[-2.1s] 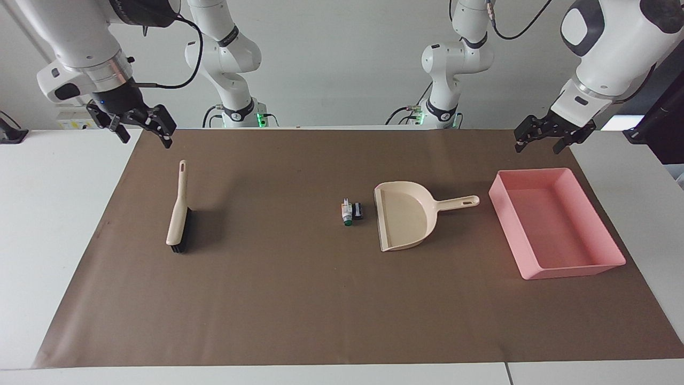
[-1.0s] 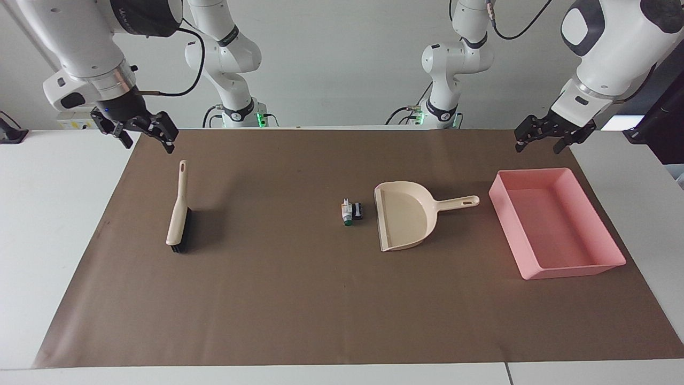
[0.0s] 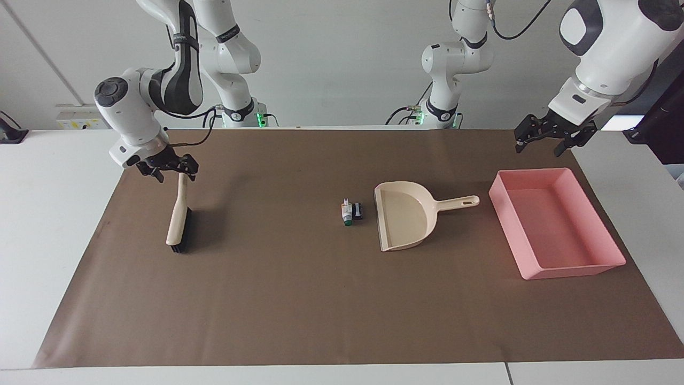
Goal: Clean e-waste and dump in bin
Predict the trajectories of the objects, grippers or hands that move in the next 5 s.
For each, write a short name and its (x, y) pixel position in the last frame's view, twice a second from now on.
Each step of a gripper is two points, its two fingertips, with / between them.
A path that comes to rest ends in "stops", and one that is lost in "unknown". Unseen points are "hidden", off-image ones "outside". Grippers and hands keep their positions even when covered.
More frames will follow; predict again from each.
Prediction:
beige hand brush: (180, 213) (180, 213) (180, 213) (180, 213) (181, 213) (204, 206) (243, 196) (288, 190) (310, 187) (331, 186) (361, 188)
white and orange push-button switch: (346, 213) (346, 213) (346, 213) (346, 213) (346, 213) (346, 213) (346, 213) (346, 213) (346, 213) (349, 213) (377, 219)
small black electronic component: (358, 211) (358, 211) (358, 211) (358, 211) (358, 211) (358, 211) (358, 211) (358, 211) (358, 211) (359, 211) (396, 212)
robot's left gripper: (522, 149)/(558, 153) (515, 148)/(548, 169) (478, 172)/(496, 197) (457, 192)/(470, 217) (447, 194)/(459, 217) (443, 196)/(452, 215) (446, 203)/(450, 211) (457, 201)/(461, 209) (442, 206)/(445, 215) (438, 203)/(440, 211) (435, 199)/(437, 208)
robot's right gripper: (163, 181)/(192, 180) (165, 186)/(194, 183) (167, 187)/(195, 183) (175, 188)/(189, 186) (180, 186)/(188, 185) (200, 176)/(208, 176) (252, 164)/(260, 165) (294, 160)/(302, 161) (309, 158)/(316, 158) (320, 157)/(328, 157) (362, 163)/(369, 162)

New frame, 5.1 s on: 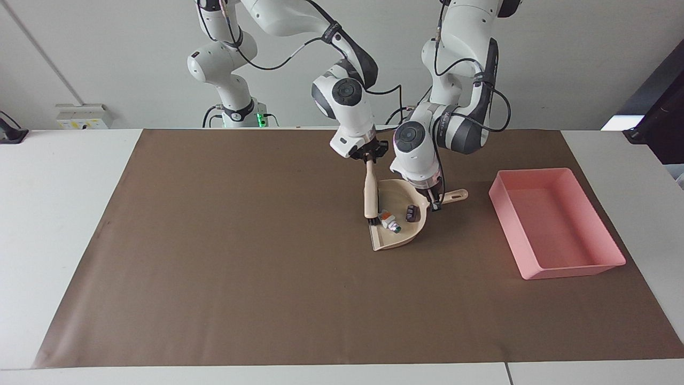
beige hand brush: (371, 189) (370, 184) (320, 173) (235, 179) (183, 202) (177, 212) (180, 215) stops
beige dustpan: (401, 211) (408, 216) (414, 215) (452, 199) (504, 191) (554, 193) (589, 199) (600, 205) (606, 203) (617, 196) (616, 192)
white and orange push-button switch: (389, 221) (396, 226) (401, 224) (437, 209) (499, 205) (557, 206) (598, 208) (603, 214) (559, 232) (532, 246) (532, 247)
small black electronic component: (411, 213) (421, 221) (426, 222) (462, 208) (514, 201) (567, 199) (607, 200) (613, 206) (571, 232) (544, 251) (544, 251)
robot's left gripper: (435, 199)/(438, 208) (441, 208)/(444, 217) (450, 211)/(453, 219) (484, 193)/(487, 202) (541, 187)/(546, 196) (596, 179)/(604, 189) (639, 176)/(648, 185) (642, 179)/(652, 187) (657, 172)/(666, 181) (671, 160)/(680, 169) (680, 153)/outside
robot's right gripper: (368, 162)/(375, 162) (371, 158)/(379, 157) (325, 140)/(333, 139) (234, 140)/(243, 140) (177, 169)/(186, 169) (180, 188)/(188, 187) (179, 187)/(187, 187) (182, 187)/(190, 187) (183, 186)/(191, 186) (179, 184)/(196, 183) (157, 173)/(190, 172)

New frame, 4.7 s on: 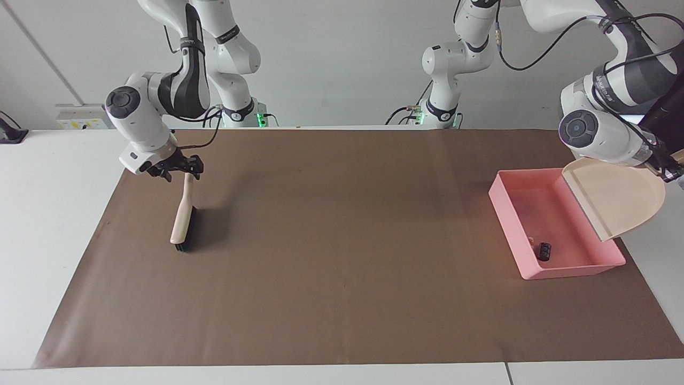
beige dustpan: (619, 195) (612, 191) (549, 194) (467, 199) (424, 204) (407, 204) (400, 204) stops
robot's left gripper: (675, 155)/outside (677, 154)/outside (604, 175)/(608, 186) (509, 186)/(513, 196) (463, 192)/(466, 201) (436, 196)/(439, 204) (442, 188)/(449, 205) (494, 174)/(519, 191) (516, 174)/(550, 180) (530, 166)/(565, 167) (537, 155)/(571, 154)
robot's right gripper: (171, 180)/(196, 178) (160, 169)/(194, 171) (164, 149)/(199, 154) (149, 137)/(187, 140) (144, 140)/(182, 141) (138, 141)/(178, 143) stops

